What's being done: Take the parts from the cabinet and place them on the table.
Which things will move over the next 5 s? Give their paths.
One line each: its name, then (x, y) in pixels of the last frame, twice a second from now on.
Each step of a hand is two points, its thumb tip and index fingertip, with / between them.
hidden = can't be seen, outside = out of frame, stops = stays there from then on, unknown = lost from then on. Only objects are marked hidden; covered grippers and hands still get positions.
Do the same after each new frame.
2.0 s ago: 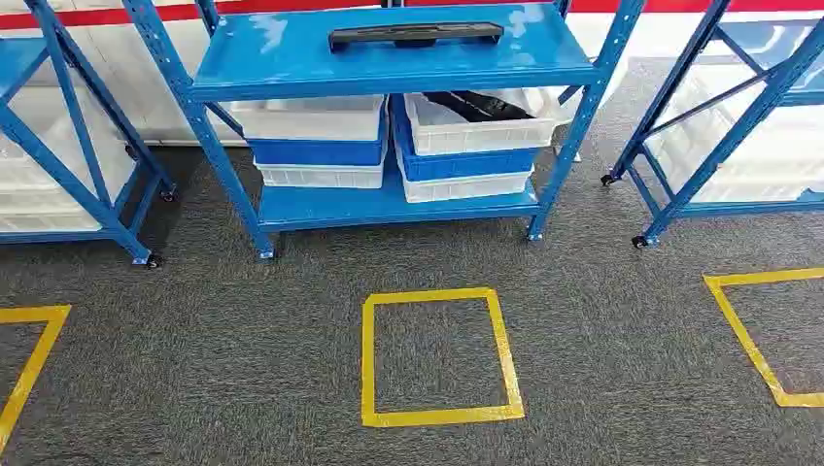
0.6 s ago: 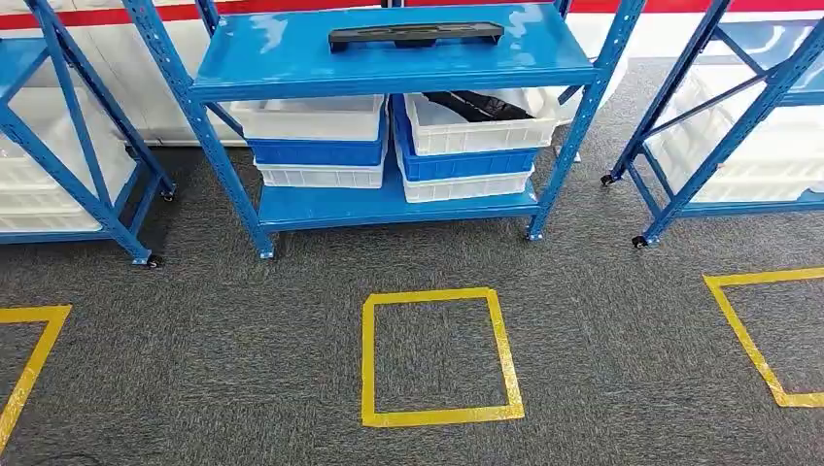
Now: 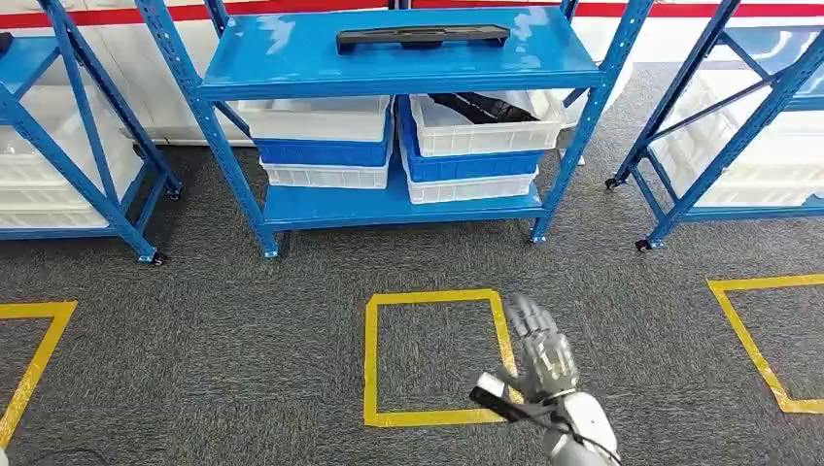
black plastic license plate holder: (422, 36) (420, 32) (424, 33) (424, 33) (433, 33) (442, 34) (452, 41) (466, 46) stops
right robot hand: (497, 369)/(509, 306) (530, 324)/(546, 255) (502, 232)/(516, 165) (505, 221)/(510, 154) (502, 215)/(509, 147) (516, 224)/(523, 156) (515, 225)/(523, 157) (520, 224)/(529, 156) (515, 218)/(524, 149) (510, 212)/(518, 143) (507, 209)/(515, 140)

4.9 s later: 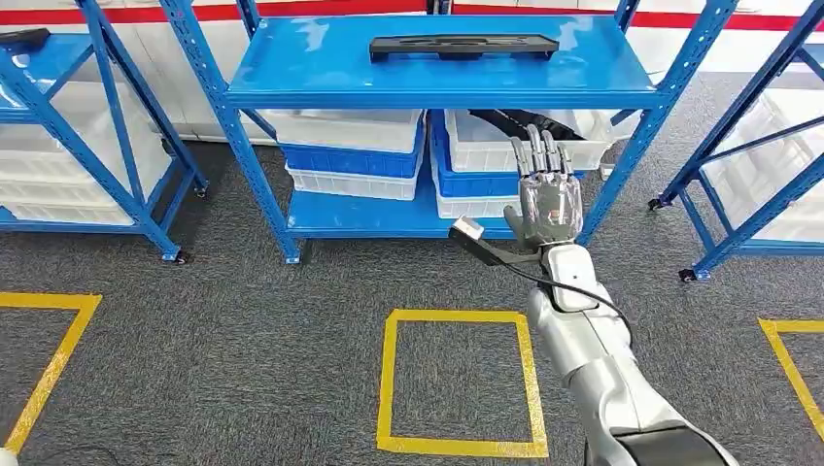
black plastic license plate holder: (463, 46) (463, 46) (463, 46) (454, 46) (452, 46) (463, 50) (458, 53) (450, 57) (449, 60) (459, 65) (462, 71)
right robot hand: (507, 209)/(515, 139) (507, 211)/(514, 142) (506, 212)/(514, 143) (507, 217)/(515, 149) (507, 221)/(514, 153) (512, 224)/(517, 156) (518, 227)/(523, 160) (517, 225)/(522, 157) (519, 224)/(525, 156) (516, 222)/(521, 153) (516, 219)/(522, 148)

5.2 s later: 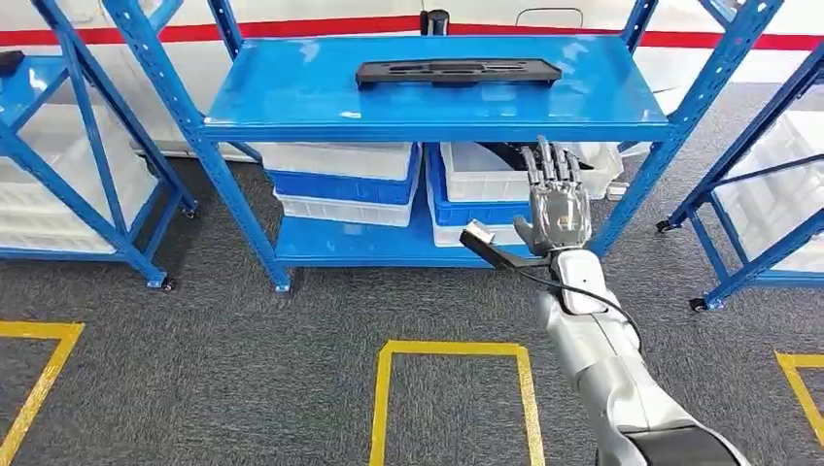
black plastic license plate holder: (458, 72) (474, 91) (476, 103) (476, 122) (485, 144) (492, 173) (507, 204) (497, 219) (496, 223) stops
right robot hand: (518, 218)/(525, 147) (513, 222)/(520, 153) (510, 225)/(516, 157) (503, 224)/(510, 152) (505, 225)/(512, 154) (509, 226)/(515, 156) (516, 234)/(521, 165) (518, 241)/(521, 169) (513, 247)/(515, 176) (508, 253)/(509, 184) (492, 257)/(491, 193)

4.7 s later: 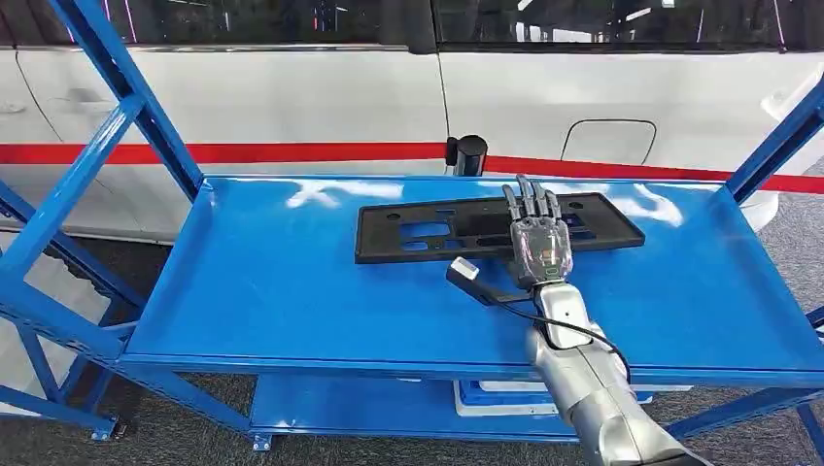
black plastic license plate holder: (496, 228) (496, 228) (496, 228) (498, 232) (502, 237) (508, 238) (511, 239) (513, 242) (501, 237) (498, 235) (500, 264)
right robot hand: (506, 255)/(506, 187) (483, 258)/(480, 197) (460, 261)/(454, 207) (449, 265)/(449, 221) (442, 268)/(449, 233) (446, 267)/(454, 235) (448, 268)/(456, 236) (450, 269)/(458, 237) (449, 262)/(456, 229) (448, 260)/(456, 226) (461, 287)/(467, 253)

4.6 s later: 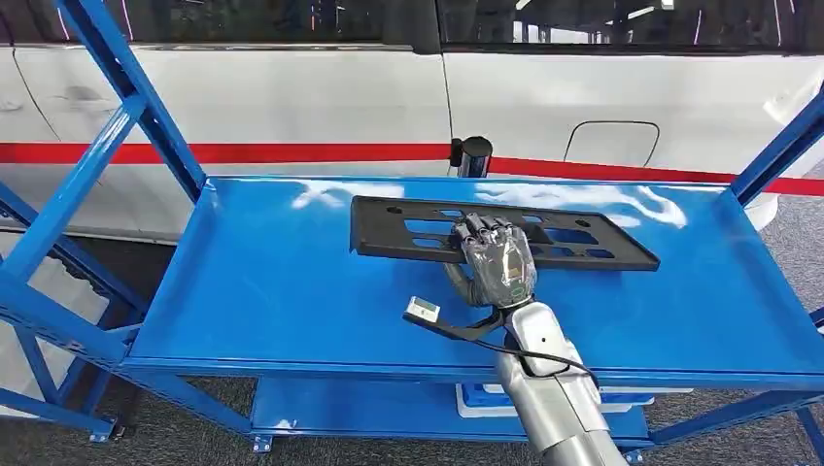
black plastic license plate holder: (498, 234) (501, 272) (504, 309) (507, 346) (507, 360) (507, 362) (514, 365) (528, 373) (548, 386) (542, 390) (520, 388)
right robot hand: (448, 260)/(456, 225) (464, 293)/(470, 260) (480, 327)/(485, 294) (490, 360)/(492, 324) (498, 373)/(500, 334) (511, 372)/(512, 333) (528, 372)/(529, 333) (553, 379)/(555, 339) (589, 372)/(598, 333) (589, 334)/(599, 297) (554, 319)/(561, 285)

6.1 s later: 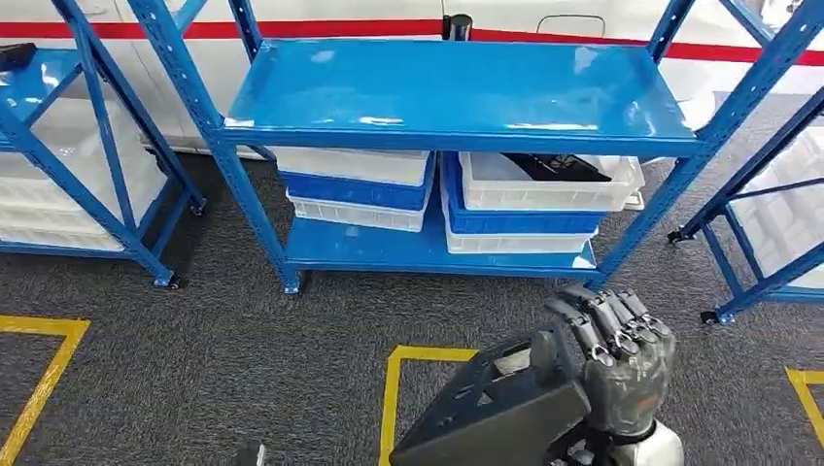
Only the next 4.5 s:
black plastic license plate holder: (512, 399) (500, 403) (496, 399) (490, 395) (489, 392) (484, 369) (477, 337) (474, 321) (474, 315) (474, 313)
right robot hand: (542, 333)/(547, 303) (521, 331)/(525, 305) (519, 335)/(523, 306) (515, 326)/(518, 300) (516, 322)/(518, 298) (512, 302)/(513, 280) (506, 271)/(508, 249) (502, 260)/(503, 240) (500, 252)/(501, 234) (501, 250)/(501, 233)

